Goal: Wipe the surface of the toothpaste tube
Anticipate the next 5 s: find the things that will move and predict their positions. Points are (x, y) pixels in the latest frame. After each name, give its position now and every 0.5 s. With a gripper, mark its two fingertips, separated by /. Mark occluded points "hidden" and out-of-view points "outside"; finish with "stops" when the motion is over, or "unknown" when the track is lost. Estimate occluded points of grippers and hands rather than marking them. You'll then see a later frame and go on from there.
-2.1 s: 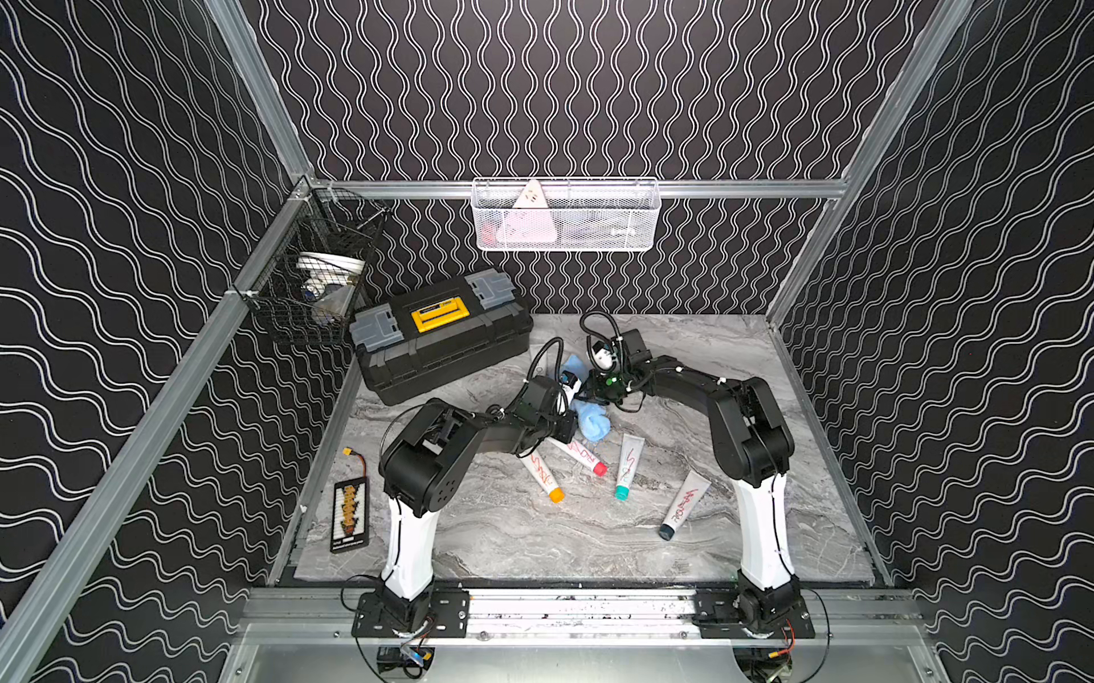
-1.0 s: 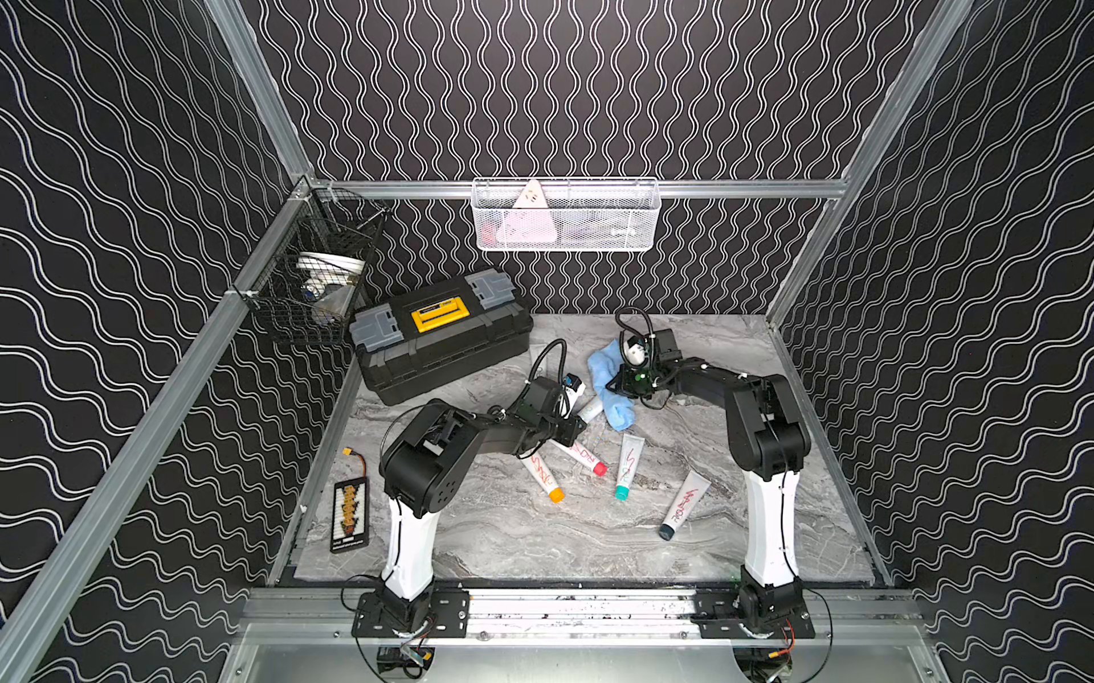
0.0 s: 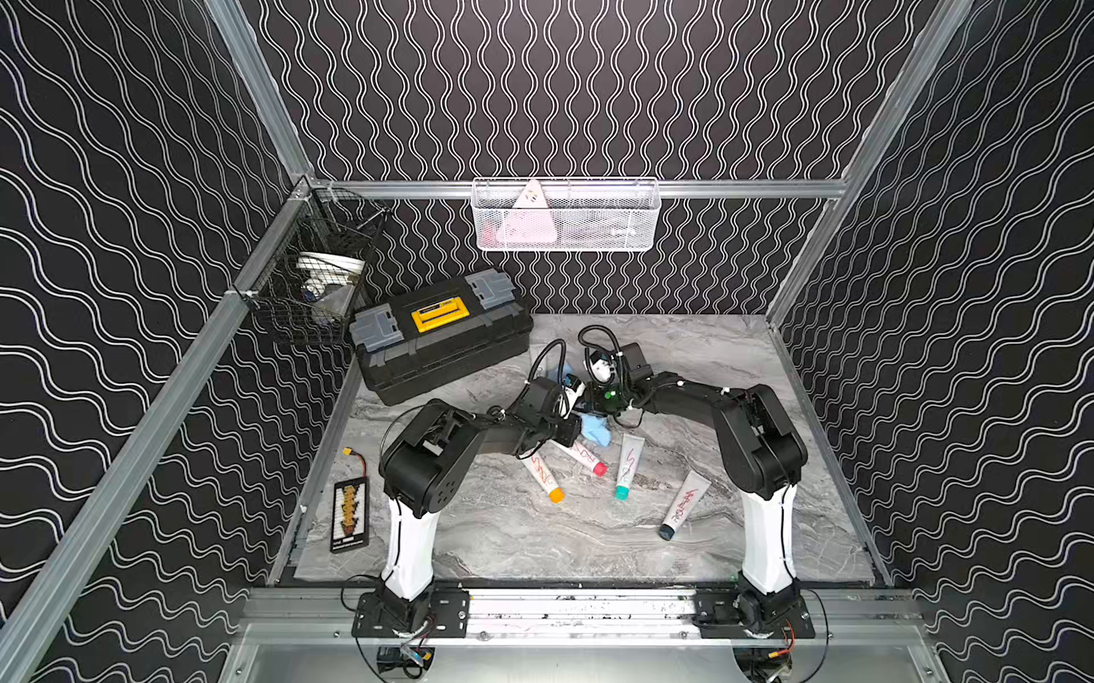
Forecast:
light blue cloth: (585, 405) (608, 392) (631, 377) (646, 355) (651, 362) stops
white tube with teal cap: hidden hidden (591, 403) hidden hidden hidden hidden hidden (557, 371) stops
robot's left gripper: (577, 422)/(584, 426) (577, 422)/(584, 426) (575, 413)/(583, 416) (571, 390)/(580, 389) (569, 378)/(578, 377) (557, 388)/(566, 386) (550, 389)/(573, 386) (557, 401)/(585, 400) (573, 452)/(603, 452) (573, 468)/(601, 468) (571, 474)/(592, 474)
robot's right gripper: (571, 408)/(572, 408) (594, 398)/(595, 399) (631, 365)/(632, 366) (646, 343)/(647, 343) (650, 351)/(651, 351) stops

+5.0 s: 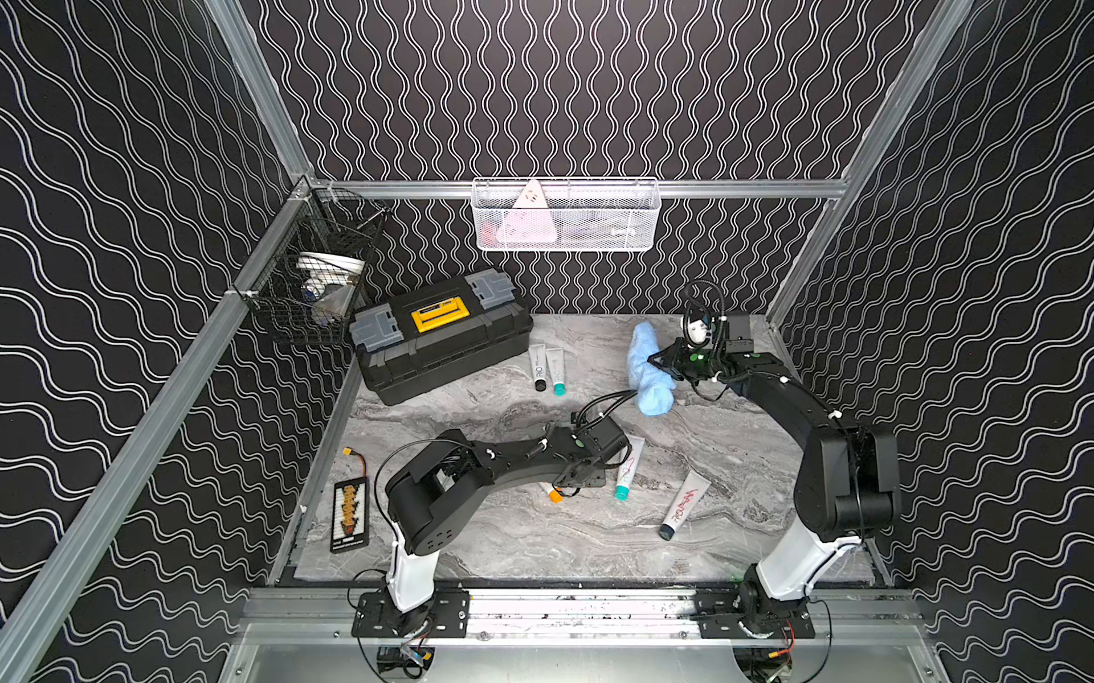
light blue cloth: (650, 371) (650, 371) (650, 372) (650, 375) (651, 378) (651, 379) (643, 386) (630, 386) (615, 395) (601, 411) (593, 420)
robot's left gripper: (571, 474)/(592, 474) (575, 478)/(587, 479) (581, 469)/(593, 473) (583, 448)/(593, 454) (586, 440)/(597, 447) (582, 445)/(593, 453) (587, 443)/(597, 450) (582, 440)/(590, 445) stops
robot's right gripper: (650, 359)/(651, 360) (650, 359)/(650, 360) (650, 359)/(651, 359) (652, 362)/(653, 362) (651, 366)/(652, 367) (650, 368)/(650, 368) (640, 376)/(641, 376) (629, 372)/(630, 373) (611, 397)/(613, 398) (589, 412)/(590, 413) (580, 424)/(581, 424)

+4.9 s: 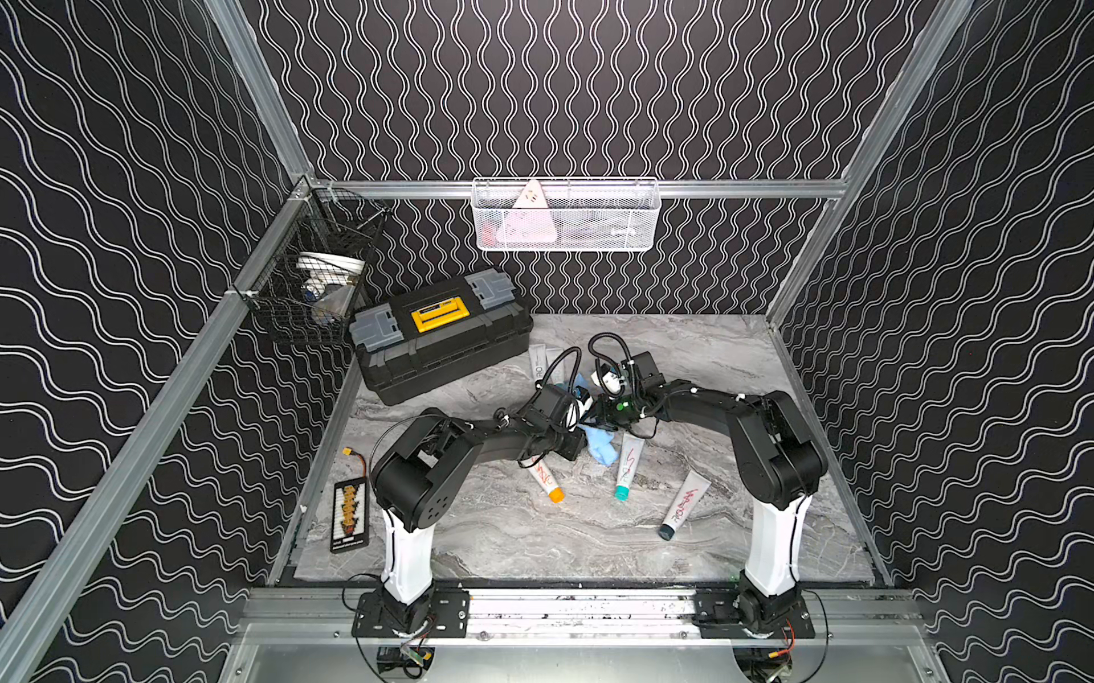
light blue cloth: (591, 422) (600, 412) (612, 395) (611, 397) (603, 408) (593, 422) (601, 411) (613, 394) (608, 403) (599, 421) (595, 427)
robot's right gripper: (580, 424)/(580, 424) (595, 412)/(596, 413) (615, 396)/(616, 397) (611, 399)/(612, 400) (591, 416)/(592, 416) (583, 424)/(584, 424) (598, 411)/(598, 412) (617, 397)/(617, 397) (614, 399)/(615, 400) (590, 420)/(591, 421) (585, 427)/(586, 427)

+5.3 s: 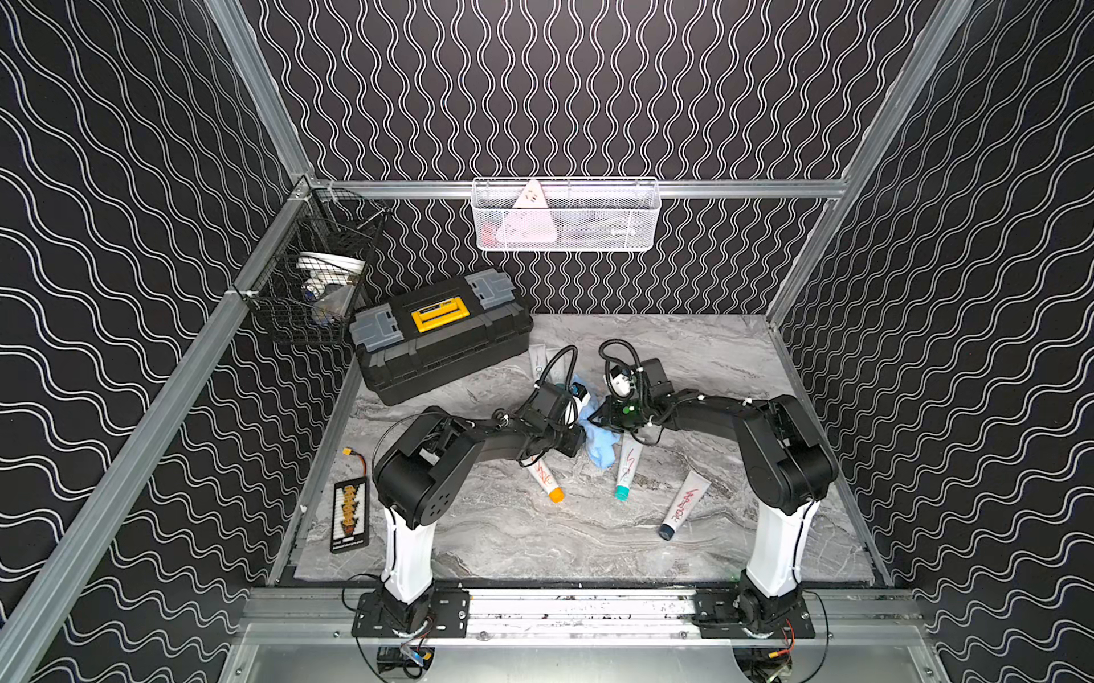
light blue cloth: (595, 425) (614, 415) (621, 394) (607, 403) (593, 412) (597, 408) (612, 396) (623, 391) (606, 399) (596, 414) (600, 414)
robot's right gripper: (591, 423)/(592, 424) (615, 414)/(616, 414) (624, 395)/(625, 396) (611, 395)/(612, 396) (584, 412)/(585, 413) (587, 414)/(588, 414) (613, 399)/(614, 400) (626, 394)/(627, 394) (603, 404)/(604, 405) (583, 421)/(584, 422) (586, 421)/(587, 422)

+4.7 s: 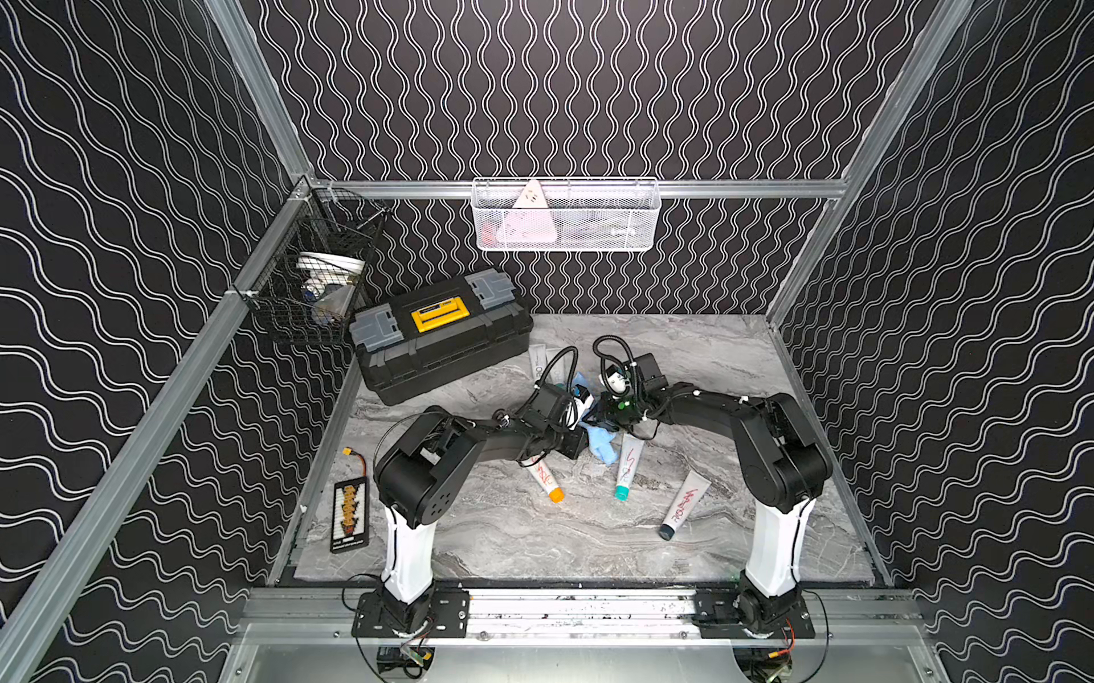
light blue cloth: (593, 420) (605, 410) (619, 400) (644, 376) (668, 356) (677, 359) (679, 359) (679, 360) (682, 365) (679, 389) (670, 404)
white tube with pink cap: hidden hidden (597, 424) hidden hidden hidden hidden hidden (579, 371) stops
robot's left gripper: (582, 437)/(590, 441) (582, 437)/(590, 441) (582, 437)/(590, 441) (579, 435)/(588, 438) (575, 406)/(584, 406) (579, 394)/(588, 392) (578, 389)/(596, 387) (581, 409)/(602, 412) (613, 478)/(633, 491) (614, 491)/(631, 502) (615, 489)/(624, 495)
robot's right gripper: (583, 422)/(584, 423) (596, 418)/(597, 419) (620, 401)/(621, 402) (647, 363)/(648, 364) (670, 347)/(671, 347) (683, 350)/(684, 351) (684, 351)/(685, 352) (683, 352)/(683, 353) (686, 354)/(687, 355) (682, 381)/(683, 382) (677, 390)/(678, 391)

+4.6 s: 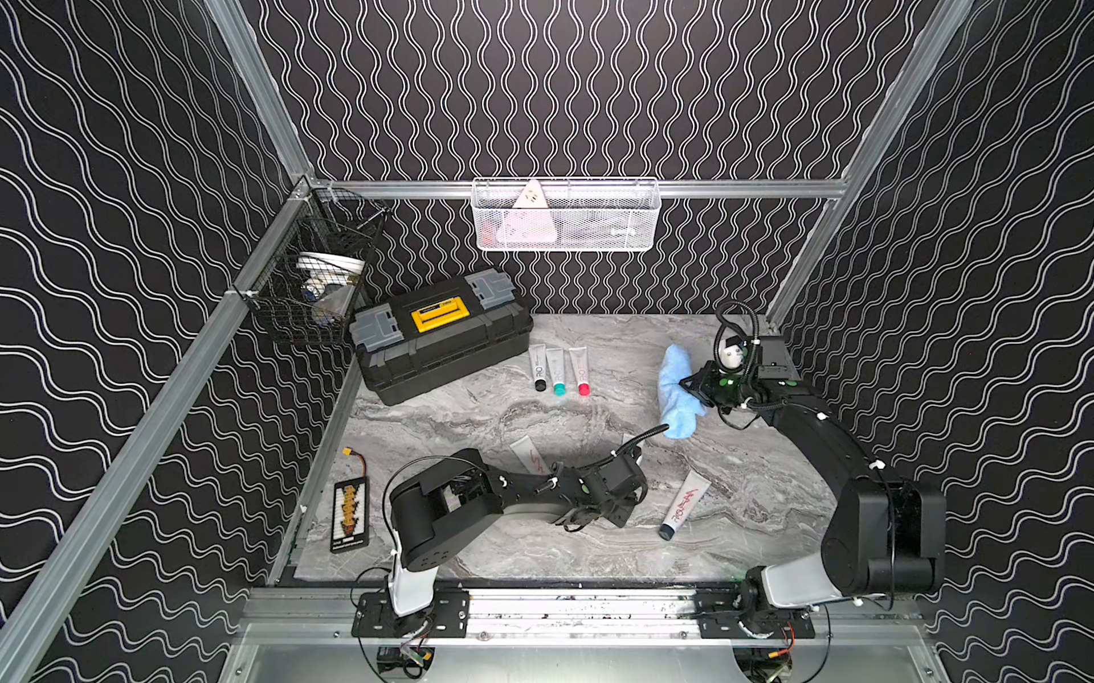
light blue cloth: (679, 393) (668, 407) (656, 421) (635, 431) (619, 439) (604, 452) (601, 456) (618, 442) (627, 430) (619, 436) (603, 449)
robot's left gripper: (614, 492)/(629, 502) (613, 484)/(622, 491) (600, 472)/(608, 479) (589, 467)/(597, 474) stops
robot's right gripper: (681, 383)/(682, 384) (675, 393)/(676, 394) (657, 410)/(658, 410) (635, 423)/(636, 424) (618, 438)/(619, 438) (591, 451)/(592, 451) (588, 452)/(589, 452) (617, 440)/(618, 441) (627, 430)/(628, 431) (618, 433)/(620, 434) (594, 448)/(595, 448)

